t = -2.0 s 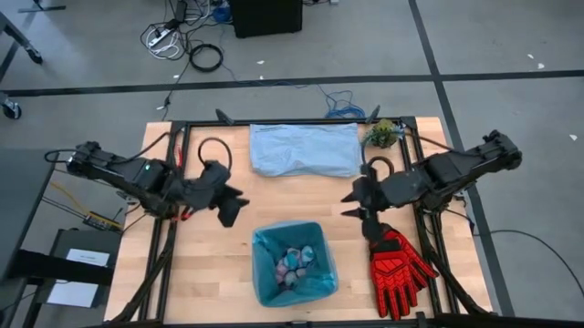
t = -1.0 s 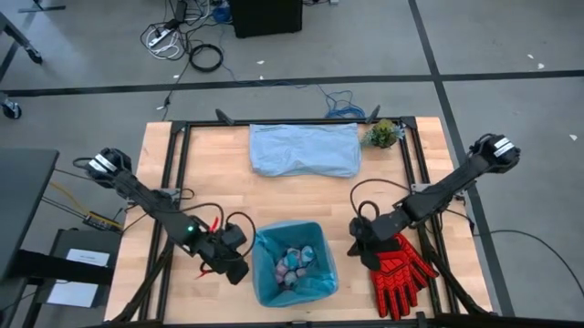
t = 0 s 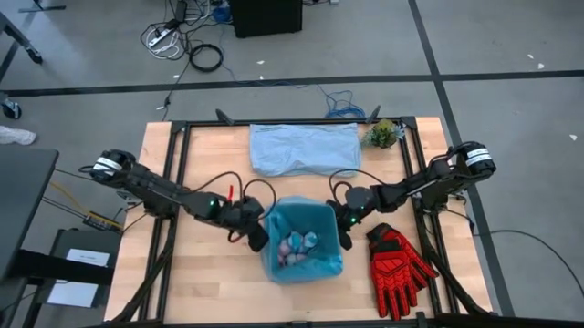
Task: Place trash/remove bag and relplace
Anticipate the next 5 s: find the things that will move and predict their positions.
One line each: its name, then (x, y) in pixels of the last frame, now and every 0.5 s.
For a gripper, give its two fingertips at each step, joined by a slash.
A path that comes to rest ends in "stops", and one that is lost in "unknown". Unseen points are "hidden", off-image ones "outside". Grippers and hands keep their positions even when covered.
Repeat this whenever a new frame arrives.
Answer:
black trash bin: (300, 240) (287, 232) (287, 233) (287, 233) (287, 233) (287, 233) (281, 244) (278, 255) (276, 260) stops
teal trash bag: (300, 240) (287, 232) (286, 233) (286, 233) (286, 233) (286, 233) (281, 244) (278, 255) (276, 260) stops
robot's left gripper: (262, 227)/(266, 232) (241, 224)/(245, 230) (226, 214)/(231, 219) (226, 185)/(232, 189) (239, 155)/(245, 157) (245, 145)/(251, 142) (252, 121)/(257, 118) (255, 124)/(261, 123) (259, 135)/(265, 135) (263, 148)/(268, 150) (262, 150)/(268, 153)
robot's right gripper: (317, 238)/(317, 238) (315, 231)/(315, 231) (319, 226)/(319, 226) (337, 222)/(337, 222) (329, 188)/(329, 188) (311, 186)/(311, 186) (293, 214)/(293, 214) (288, 236)/(288, 236) (298, 226)/(295, 220) (291, 212)/(287, 198) (299, 215)/(294, 202)

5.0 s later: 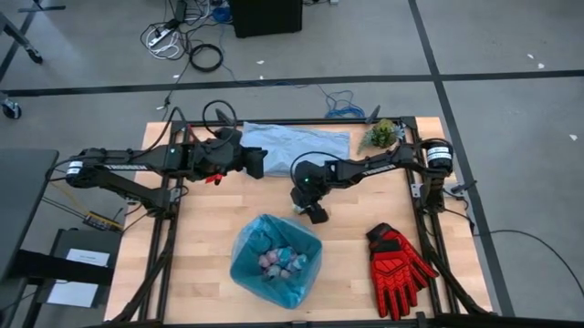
pale crumpled paper ball: (297, 209) (297, 209) (300, 209) (303, 205) (305, 200) (300, 206) (290, 221) (280, 235) (276, 241) (271, 251) (264, 263)
robot's left gripper: (262, 150)/(268, 153) (262, 150)/(268, 152) (260, 153)/(266, 155) (256, 156)/(262, 157) (259, 156)/(265, 159) (260, 156)/(265, 160) (259, 164)/(262, 170) (246, 164)/(249, 170) (246, 182)/(247, 192) (251, 203)/(251, 214) (255, 236)/(254, 247)
robot's right gripper: (299, 215)/(294, 202) (299, 215)/(296, 207) (302, 213)/(301, 212) (312, 200)/(311, 200) (313, 191)/(313, 191) (292, 232)/(291, 232) (276, 250)/(273, 246) (279, 257)/(272, 244) (284, 259)/(275, 241) (271, 254)/(261, 237) (265, 237)/(262, 216)

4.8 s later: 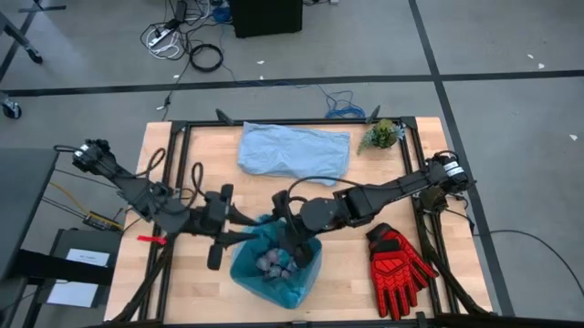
black trash bin: (276, 260) (276, 260) (276, 260) (277, 257) (279, 252) (280, 249) (280, 247) (285, 239) (289, 234) stops
teal trash bag: (276, 260) (276, 260) (276, 260) (277, 257) (279, 252) (280, 249) (280, 247) (285, 239) (289, 234) stops
pale crumpled paper ball: (264, 262) (264, 263) (264, 263) (264, 261) (264, 254) (264, 251) (263, 250) (267, 243) (271, 237) stops
robot's left gripper: (260, 226)/(259, 237) (248, 273)/(245, 284) (241, 321)/outside outside (268, 310)/(268, 317) (256, 285)/(257, 292) (241, 269)/(243, 275) (242, 245)/(245, 250) (241, 244)/(244, 249) (242, 266)/(246, 269) (257, 255)/(261, 256)
robot's right gripper: (267, 246)/(260, 226) (276, 219)/(274, 198) (288, 208)/(288, 189) (304, 213)/(303, 195) (322, 231)/(320, 213) (320, 226)/(323, 210) (325, 215)/(329, 201) (333, 200)/(337, 191) (330, 211)/(330, 211) (321, 207)/(321, 207) (322, 211)/(322, 209)

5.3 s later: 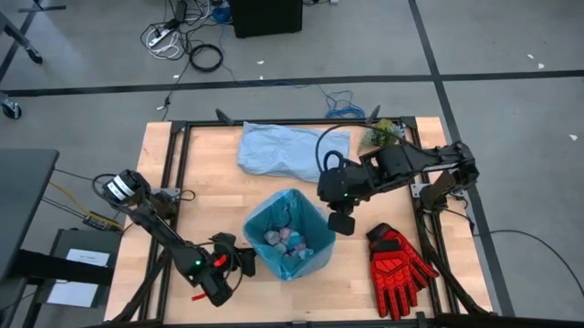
black trash bin: (289, 234) (289, 234) (289, 234) (289, 234) (290, 233) (290, 234) (287, 235) (276, 240) (266, 251) (266, 252) (269, 249)
teal trash bag: (289, 234) (289, 234) (289, 234) (289, 234) (290, 233) (289, 235) (284, 237) (273, 240) (265, 251) (264, 251) (267, 248)
pale crumpled paper ball: (272, 237) (272, 237) (272, 237) (272, 237) (273, 235) (273, 235) (271, 237) (259, 246) (254, 254) stops
robot's left gripper: (253, 249)/(258, 251) (248, 240)/(252, 241) (250, 242)/(255, 243) (253, 242)/(257, 242) (255, 242)/(256, 242) (249, 254)/(249, 254) (235, 257)/(235, 257) (238, 254)/(238, 254) (237, 265)/(237, 265) (236, 276)/(237, 276) (243, 273)/(243, 273)
robot's right gripper: (328, 206)/(328, 202) (330, 205)/(330, 199) (328, 203)/(329, 197) (328, 203)/(329, 198) (329, 203)/(330, 198) (334, 201)/(335, 197) (325, 224)/(325, 224) (287, 253)/(287, 253) (291, 251)/(291, 251) (289, 257)/(289, 257) (296, 271)/(296, 271)

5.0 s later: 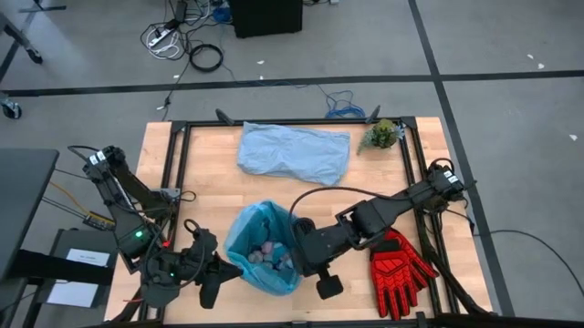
black trash bin: (269, 249) (268, 254) (264, 261) (271, 252) (276, 259) (278, 260) (281, 261) (284, 264) (287, 268) (287, 272) (295, 282)
teal trash bag: (267, 248) (266, 253) (262, 261) (270, 251) (274, 258) (277, 259) (280, 260) (284, 264) (287, 268) (286, 272) (291, 278)
pale crumpled paper ball: (255, 257) (254, 261) (251, 267) (258, 263) (259, 268) (262, 272) (266, 275) (270, 280) (273, 284) (276, 285) (283, 290)
robot's left gripper: (243, 273)/(243, 273) (247, 272)/(247, 272) (236, 273)/(236, 273) (249, 271)/(250, 271) (258, 279)/(258, 279) (260, 281)/(260, 281) (274, 286)/(274, 286) (282, 291)/(282, 291) (287, 303)/(287, 303) (279, 315)/(279, 315) (279, 311)/(279, 311)
robot's right gripper: (296, 271)/(296, 271) (288, 264)/(288, 264) (285, 240)/(285, 240) (308, 227)/(308, 227) (314, 271)/(314, 271) (314, 302)/(314, 302) (311, 311)/(312, 300) (310, 301)/(313, 288) (316, 296)/(316, 296) (322, 289)/(322, 289) (318, 279)/(318, 279)

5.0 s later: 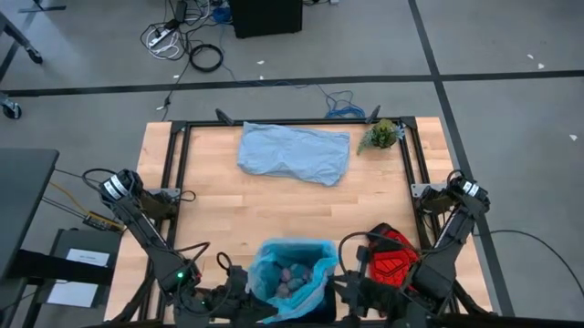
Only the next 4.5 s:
teal trash bag: (291, 278) (291, 270) (291, 263) (291, 254) (290, 247) (292, 237) (294, 229) (297, 249) (297, 258) (296, 263)
robot's left gripper: (279, 311)/(279, 311) (281, 283)/(281, 283) (261, 225)/(261, 225) (266, 186)/(266, 186) (266, 167)/(266, 167) (274, 160)/(274, 160) (275, 132)/(275, 132) (308, 178)/(308, 178) (304, 200)/(304, 200) (282, 229)/(282, 229)
robot's right gripper: (318, 279)/(318, 279) (316, 254)/(316, 254) (315, 248)/(315, 248) (306, 269)/(306, 268) (294, 282)/(292, 271) (282, 256)/(282, 256) (302, 278)/(302, 278) (320, 299)/(320, 299) (333, 284)/(333, 283) (346, 288)/(334, 280)

